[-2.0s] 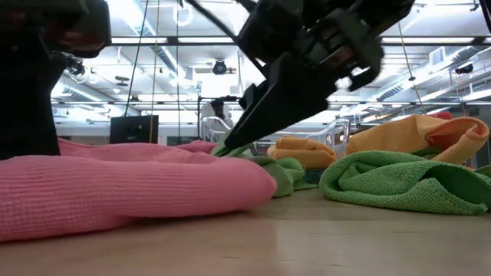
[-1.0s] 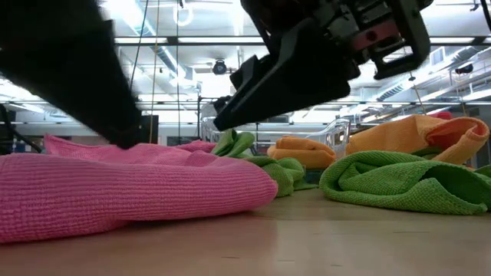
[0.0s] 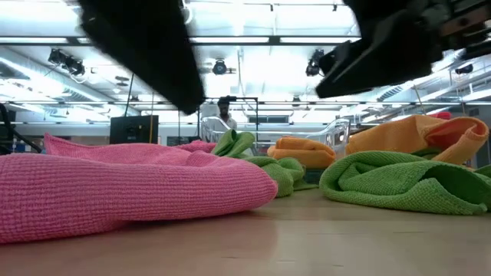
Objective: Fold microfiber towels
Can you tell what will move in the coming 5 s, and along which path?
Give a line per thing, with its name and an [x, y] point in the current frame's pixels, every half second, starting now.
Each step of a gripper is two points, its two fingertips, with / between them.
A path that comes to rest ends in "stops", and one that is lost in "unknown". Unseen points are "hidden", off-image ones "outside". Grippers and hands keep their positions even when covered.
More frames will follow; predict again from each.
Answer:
pink microfiber towel: [120, 192] [121, 193] [123, 193] [127, 189] [139, 168] [151, 146] [263, 131] [328, 147] [368, 158] [406, 160] [417, 168]
robot's left gripper: [196, 110]/[206, 99] [188, 151]/[202, 158] [185, 165]/[202, 187] [166, 204]/[168, 237] [159, 217]/[158, 227] [201, 158]/[201, 158] [364, 102]/[370, 98] [411, 102]/[418, 98] outside [475, 59]/[480, 55] [428, 107]/[437, 99]
robot's right gripper: [332, 89]/[316, 94] [337, 89]/[323, 93] [336, 89]/[322, 93] [335, 88]/[321, 92] [339, 84]/[323, 89] [351, 76]/[333, 83] outside/[409, 2] outside/[410, 10] outside/[420, 13] [456, 1]/[424, 22] outside/[419, 20]

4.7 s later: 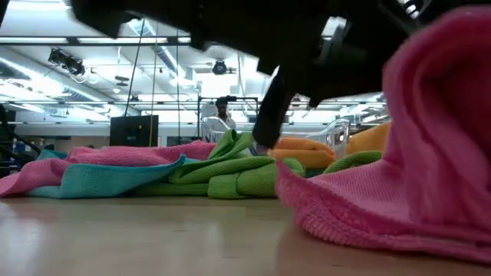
pink microfiber towel: [418, 161] [416, 173] [413, 178] [410, 179] [408, 176] [404, 181] [390, 184] [386, 184] [386, 184] [387, 187] [390, 192]
robot's left gripper: [449, 82]/[457, 75] [422, 120]/[434, 110] [387, 163]/[404, 152] [368, 141]/[398, 124] [340, 75]/[375, 36] [342, 69]/[364, 36] [359, 33]/[374, 8] [330, 55]/[346, 10] [284, 92]/[211, 150] [303, 102]/[227, 163] [345, 147]/[264, 212]
robot's right gripper: [452, 4]/[421, 23] outside/[419, 20] outside/[419, 20] outside/[433, 11] [440, 17]/[404, 34] [389, 83]/[357, 88] [307, 175]/[294, 173] [348, 55]/[329, 65] [372, 7]/[356, 24] [351, 16]/[344, 31] [340, 6]/[337, 21]

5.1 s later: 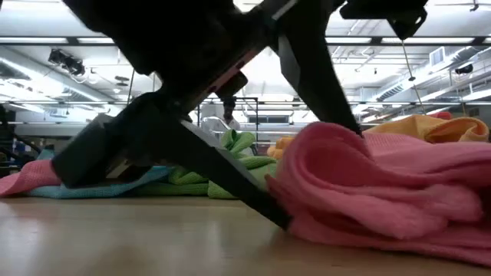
pink microfiber towel: [391, 193] [403, 176] [407, 164] [410, 160] [414, 167] [417, 174] [420, 171] [422, 165] [422, 183] [423, 197] [421, 190]
robot's left gripper: [363, 157]/[282, 225] [392, 126]/[350, 175] [391, 130]/[381, 145] [437, 86]/[436, 89] [462, 71]/[460, 90] outside [477, 98]/[474, 105] outside outside [472, 135]/[454, 209] [429, 110]/[396, 169]
robot's right gripper: [346, 0]/[342, 16] outside/[348, 12] outside/[348, 12] outside/[350, 12] [428, 31]/[411, 54] outside/[482, 102] outside outside outside outside outside

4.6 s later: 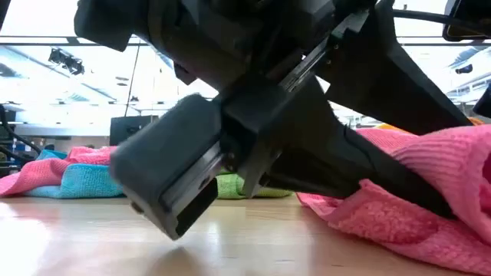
pink microfiber towel: [423, 198] [420, 188] [420, 189] [420, 190] [422, 189] [425, 183] [421, 183] [416, 186] [413, 186] [410, 187] [400, 190]
robot's left gripper: [468, 138]/[443, 214] [418, 82]/[384, 136] [390, 132]/[333, 199] [396, 126]/[349, 189] [404, 148]/[372, 190] [403, 145]/[389, 166] [404, 163]/[397, 174] [386, 171]/[377, 186] [370, 117]/[348, 152] [343, 143]/[330, 163] [330, 147]/[317, 166]
robot's right gripper: outside outside outside outside outside outside outside outside outside outside/[474, 155] outside/[462, 118]

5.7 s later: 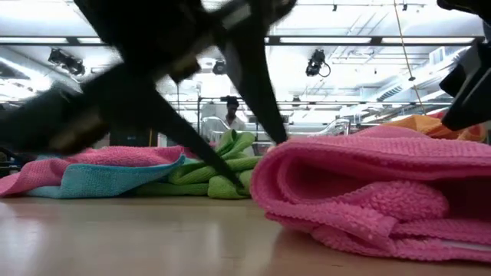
pink microfiber towel: [385, 195] [393, 183] [400, 172] [406, 160] [407, 182] [409, 193] [407, 196] [404, 198] [400, 200] stops
robot's left gripper: [286, 152]/[240, 188] [346, 127]/[290, 184] [357, 127]/[348, 139] [390, 114]/[390, 115] [389, 157]/[387, 170] [389, 85]/[371, 122] [399, 66]/[405, 79] [394, 181]/[394, 198] [382, 187]/[381, 200] [381, 187]/[379, 199] [390, 145]/[388, 155]
robot's right gripper: [473, 112]/[450, 125] [471, 101]/[449, 118] [472, 100]/[451, 118] outside/[480, 102] outside [479, 55]/[452, 81] [404, 121]/[390, 128] [383, 83]/[372, 93] [354, 109]/[344, 117] [332, 182]/[328, 176] [354, 108]/[346, 110]

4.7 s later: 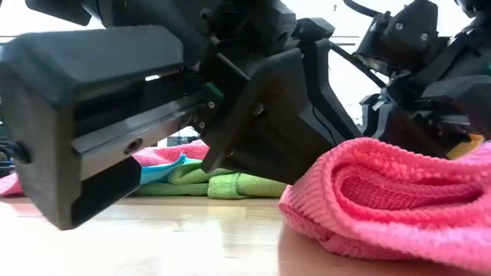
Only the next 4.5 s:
pink microfiber towel: [399, 203] [399, 202] [399, 202] [399, 202] [399, 202] [399, 202] [399, 202] [399, 202] [395, 200] [389, 197]
robot's left gripper: [379, 191]/[377, 202] [386, 95]/[384, 102] [349, 86]/[349, 87] [329, 86]/[330, 83] [333, 89]/[337, 85] [329, 94]/[336, 86] [287, 88]/[292, 78] [246, 135]/[251, 127] [298, 144]/[309, 138] [281, 203]/[289, 208]
robot's right gripper: [339, 181]/[335, 174] [446, 114]/[414, 114] outside/[455, 122] outside/[435, 132] outside/[427, 111] outside/[429, 120] outside/[444, 127] outside/[434, 123] outside/[405, 151] [450, 227]/[364, 154]

